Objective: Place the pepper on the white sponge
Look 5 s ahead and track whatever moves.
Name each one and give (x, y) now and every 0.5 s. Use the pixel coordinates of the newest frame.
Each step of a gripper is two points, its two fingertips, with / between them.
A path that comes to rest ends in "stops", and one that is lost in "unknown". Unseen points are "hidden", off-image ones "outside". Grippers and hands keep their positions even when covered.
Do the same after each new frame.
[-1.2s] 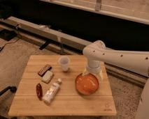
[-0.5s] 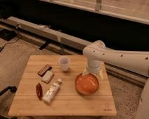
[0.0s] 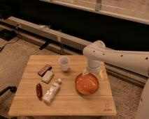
robot's right gripper: (100, 82)/(83, 79) (100, 82)/(83, 79) (100, 82)/(83, 79) (99, 82)/(82, 80) (88, 90)/(71, 91) (72, 96)/(55, 103) (60, 97)/(44, 108) (49, 98)/(35, 113) (46, 93)/(31, 106) (46, 91)/(31, 104) (45, 92)/(31, 104)

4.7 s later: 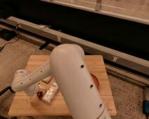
dark red pepper: (39, 92) (38, 92) (37, 92) (35, 92) (33, 85) (34, 81) (35, 80) (39, 78) (44, 76) (47, 76) (47, 76)
robot's right gripper: (45, 92)/(32, 104) (44, 91)/(31, 102) (40, 94)/(34, 98) (37, 93)/(33, 97) (34, 88)/(29, 91) (34, 82)/(30, 86) (34, 83)/(30, 86) (39, 80)/(35, 83) (43, 78)/(39, 81) (47, 79)/(43, 81) (51, 76)/(42, 81)

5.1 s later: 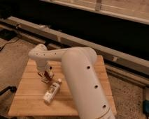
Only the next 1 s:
dark red pepper: (47, 75) (45, 75) (43, 76)
robot's right gripper: (51, 76)/(41, 81) (52, 73)/(39, 81) (52, 73)/(39, 80)

